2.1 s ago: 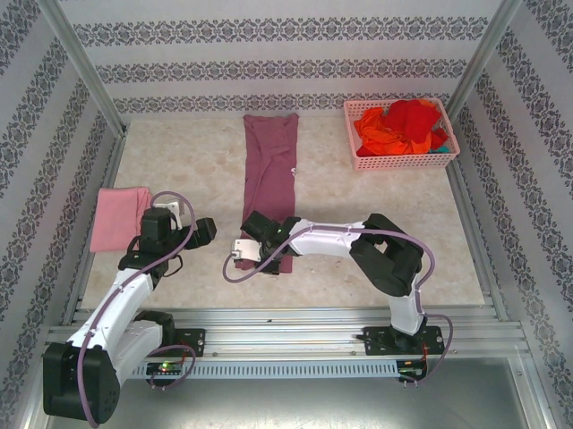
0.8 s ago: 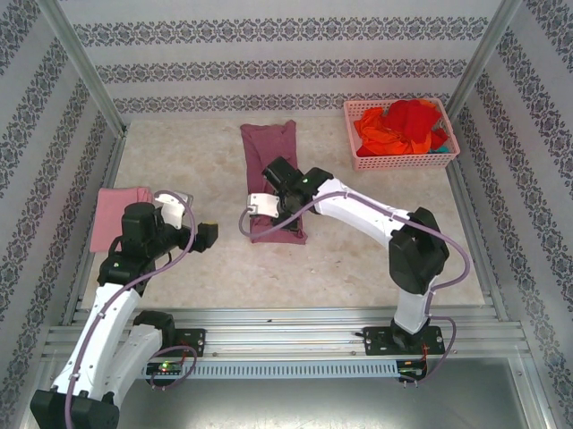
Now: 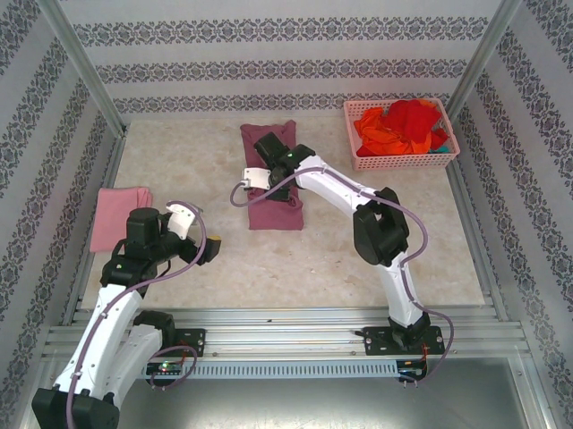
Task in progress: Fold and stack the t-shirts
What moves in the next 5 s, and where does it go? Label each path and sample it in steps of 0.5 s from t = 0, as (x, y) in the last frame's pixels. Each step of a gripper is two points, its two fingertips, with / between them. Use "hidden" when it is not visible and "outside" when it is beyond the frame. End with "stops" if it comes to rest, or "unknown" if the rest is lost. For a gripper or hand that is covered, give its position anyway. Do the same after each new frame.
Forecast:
maroon t-shirt with white print: (272, 177) (272, 175) (272, 175) (272, 175) (272, 174) (272, 174) (272, 174) (273, 175) (276, 184) (285, 208) (284, 208)
robot's left gripper: (191, 221)/(218, 238) (195, 222)/(221, 240) (198, 224)/(223, 241) (201, 222)/(225, 237) (213, 218)/(237, 229) (203, 216)/(228, 237) (204, 222)/(228, 245) (204, 224)/(228, 246) (207, 226)/(230, 249) (214, 223)/(239, 227) (230, 210)/(250, 199)
robot's right gripper: (273, 190)/(273, 190) (266, 181)/(266, 181) (271, 178)/(271, 178) (270, 183)/(270, 179) (270, 176)/(277, 162) (276, 232)/(277, 218) (270, 226)/(270, 214) (274, 224)/(274, 217) (280, 234)/(280, 234) (289, 260)/(289, 260) (285, 252)/(285, 252)

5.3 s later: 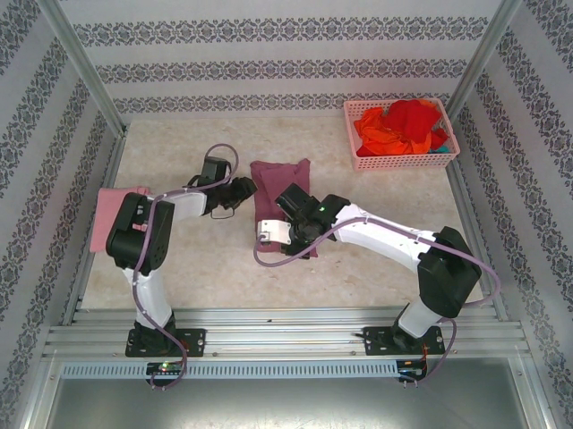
maroon t-shirt with white print: (284, 207) (284, 207) (284, 207) (284, 207) (282, 206) (280, 208) (276, 205) (272, 201) (269, 198) (266, 196) (265, 203)
robot's left gripper: (247, 196)/(255, 189) (252, 191)/(254, 189) (253, 194)/(255, 192) (255, 196)/(255, 196) (250, 208)/(250, 208) (250, 207)/(250, 207) (250, 208)/(250, 208) (250, 208)/(250, 208) (250, 208)/(250, 208) (249, 208)/(249, 208) (231, 216)/(243, 202)
robot's right gripper: (284, 248)/(284, 248) (285, 245)/(285, 245) (285, 245)/(285, 245) (289, 244)/(289, 244) (283, 204)/(283, 204) (274, 189)/(274, 189) (270, 179)/(270, 179) (264, 171)/(264, 171) (257, 173)/(257, 173) (252, 179)/(255, 161) (286, 157)/(302, 151)

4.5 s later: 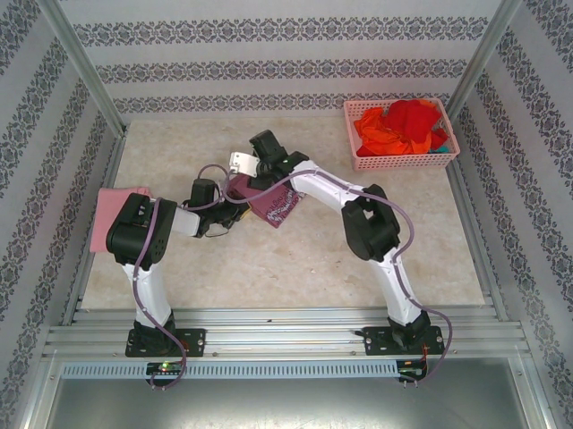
maroon t-shirt with white print: (266, 196) (265, 203) (264, 211) (262, 218) (263, 218) (263, 217) (261, 215) (262, 212) (261, 212) (263, 212) (263, 221)
robot's left gripper: (249, 208)/(249, 208) (229, 217)/(242, 203) (220, 222)/(236, 207) (234, 222)/(246, 213) (239, 208)/(251, 201) (246, 204)/(247, 203) (237, 200)/(238, 199) (232, 205)/(238, 202) (222, 207)/(238, 199) (233, 207)/(239, 204) (236, 215)/(241, 212)
robot's right gripper: (252, 179)/(256, 161) (288, 158)/(303, 153) (285, 200)/(291, 201) (284, 210)/(300, 212) (280, 192)/(290, 194) (283, 198)/(283, 198) (270, 183)/(270, 183) (265, 178)/(271, 177) (264, 187)/(282, 183) (270, 195)/(281, 192) (275, 221)/(285, 220)

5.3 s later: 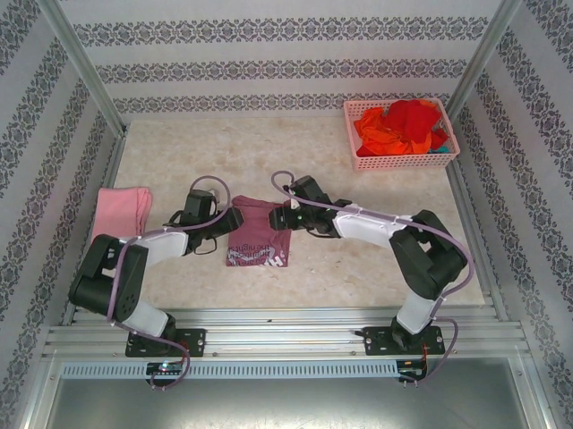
maroon t-shirt with white print: (260, 232) (260, 232) (261, 232) (267, 226) (267, 225) (265, 225) (264, 223) (257, 220) (215, 214) (175, 217) (147, 217)
robot's left gripper: (226, 222)/(239, 217) (208, 224)/(228, 216) (220, 233)/(234, 227) (227, 238)/(242, 230) (234, 231)/(250, 224) (236, 230)/(248, 225) (248, 222)/(248, 222) (237, 212)/(237, 212) (198, 205)/(199, 205) (161, 205)/(162, 205) (137, 201)/(137, 201)
robot's right gripper: (273, 220)/(290, 218) (262, 213)/(274, 198) (273, 236)/(285, 212) (279, 219)/(296, 205) (280, 221)/(298, 222) (274, 221)/(286, 223) (273, 220)/(285, 223) (274, 215)/(296, 215) (255, 219)/(275, 209) (245, 217)/(262, 205) (244, 217)/(260, 205)

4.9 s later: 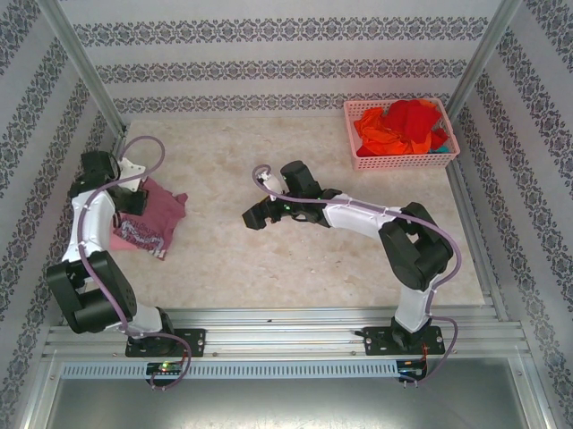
maroon t-shirt with white print: (150, 217) (133, 216) (128, 222) (124, 226) (120, 227) stops
robot's left gripper: (141, 202)/(142, 202) (124, 198)/(125, 198) (112, 203)/(113, 203) (104, 214)/(114, 216) (98, 205)/(132, 201) (135, 211)/(165, 212) (139, 212)/(145, 213) (125, 202)/(146, 204) (134, 190)/(168, 187) (158, 212)/(189, 207) (163, 210)/(192, 207)
robot's right gripper: (243, 217)/(259, 205) (245, 217)/(261, 205) (245, 216)/(261, 205) (247, 213)/(263, 203) (248, 213)/(264, 204) (249, 217)/(265, 208) (252, 215)/(268, 207) (252, 214)/(269, 207) (274, 203)/(294, 197) (344, 180)/(377, 177) (383, 195)/(414, 200)

